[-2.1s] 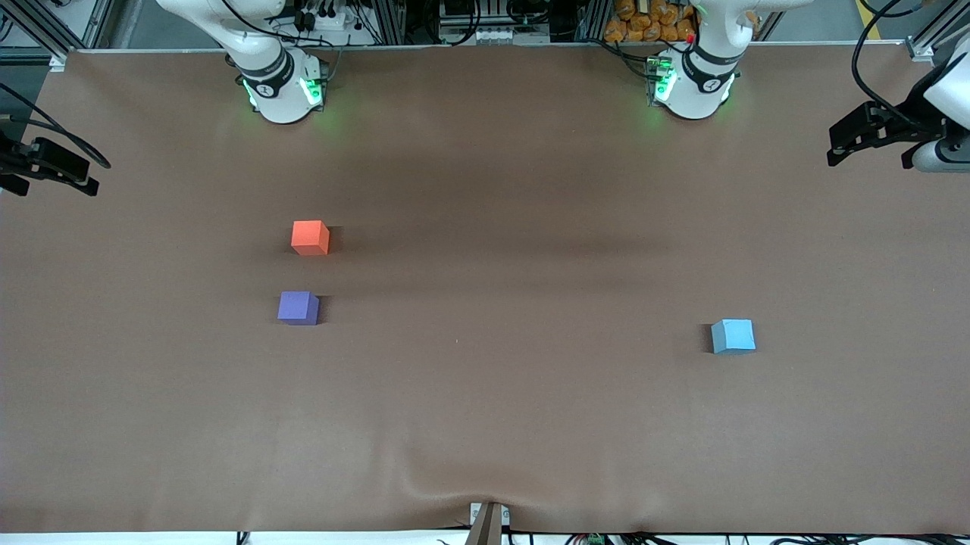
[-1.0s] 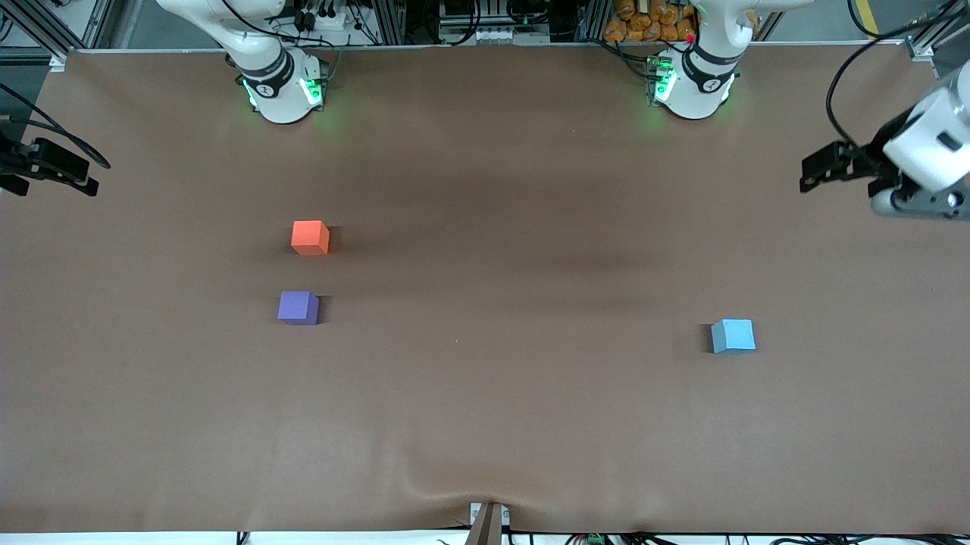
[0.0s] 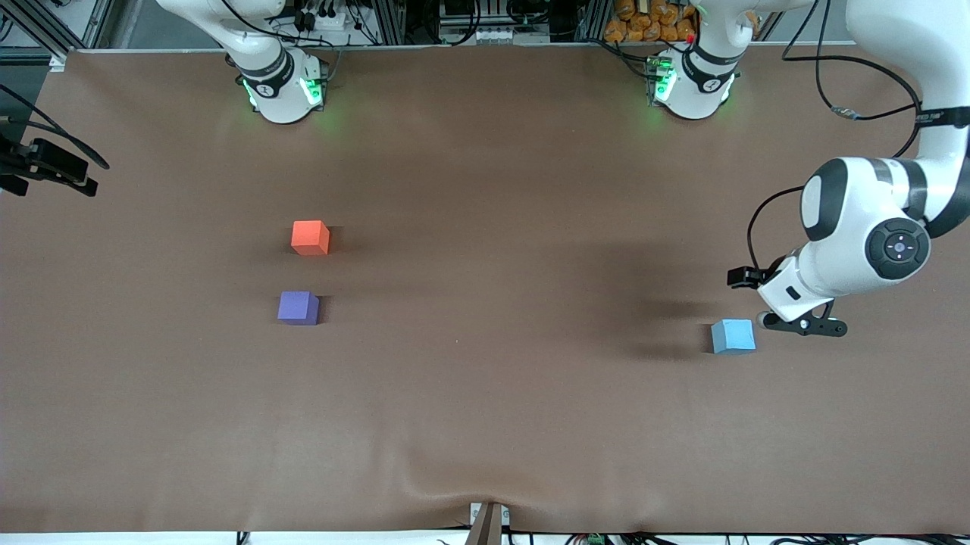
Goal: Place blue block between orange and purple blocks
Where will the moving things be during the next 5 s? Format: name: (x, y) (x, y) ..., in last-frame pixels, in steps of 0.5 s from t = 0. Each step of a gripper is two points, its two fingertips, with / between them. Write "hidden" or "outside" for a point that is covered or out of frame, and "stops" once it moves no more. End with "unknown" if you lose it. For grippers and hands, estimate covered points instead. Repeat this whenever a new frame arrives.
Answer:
blue block: (734, 336) (734, 336) (734, 336) (734, 336) (740, 340) (684, 319) hidden (482, 254) hidden hidden (467, 254)
robot's left gripper: (736, 284)/(783, 289) (731, 314)/(774, 318) (722, 328)/(764, 331) (715, 339)/(755, 342) (724, 344)/(749, 345) (684, 331)/(710, 331) (559, 275)/(586, 276) (480, 249)/(505, 250) (455, 252)/(481, 254) (453, 260)/(498, 261) (584, 291)/(636, 283)
robot's right gripper: (28, 190)/(92, 190) (28, 190)/(92, 190) (28, 190)/(92, 190) (28, 190)/(92, 190) (28, 190)/(92, 190) (27, 190)/(91, 190) (27, 188)/(92, 189) (28, 189)/(92, 189) (28, 189)/(92, 189) (28, 189)/(92, 189) (52, 205)/(113, 205)

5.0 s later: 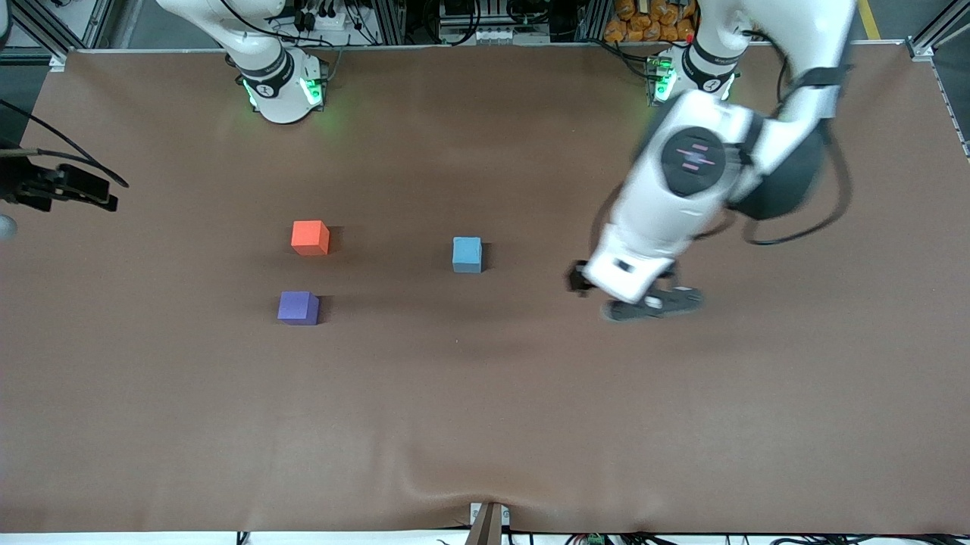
blue block: (467, 254) (467, 254) (467, 254) (467, 254) (467, 254) (467, 254) (461, 254) (397, 257) (319, 264) (292, 270) (291, 272)
robot's left gripper: (587, 291)/(639, 283) (716, 261)/(771, 257) (779, 211)/(837, 209) (788, 189)/(851, 190) (798, 169)/(864, 172) (832, 159)/(899, 161) (825, 164)/(892, 166) stops
robot's right gripper: (52, 205)/(113, 205) (118, 214)/(175, 208) (275, 234)/(326, 232) (401, 249)/(445, 248) (431, 254)/(471, 255) (441, 248)/(480, 251) (452, 255)/(476, 256) (389, 250)/(414, 254) (288, 262)/(312, 264) (275, 268)/(297, 267) (274, 269)/(295, 268)

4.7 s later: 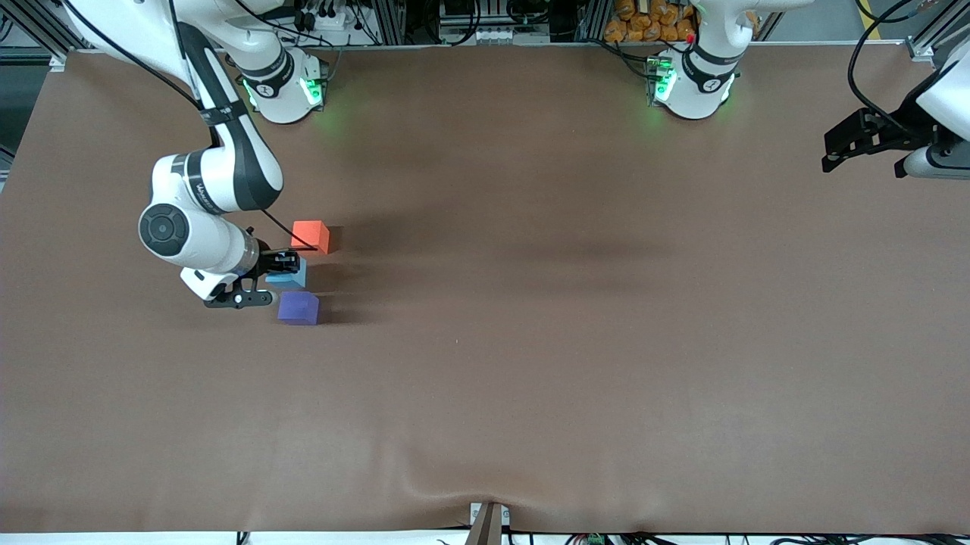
robot's right gripper: (271, 270)/(292, 268) (279, 268)/(300, 267) (285, 267)/(306, 265) (290, 269)/(310, 267) (288, 271)/(313, 269) (257, 276)/(299, 273) (144, 282)/(194, 284) (53, 264)/(117, 269) (9, 202)/(80, 209) (13, 201)/(77, 206) (28, 193)/(93, 197)

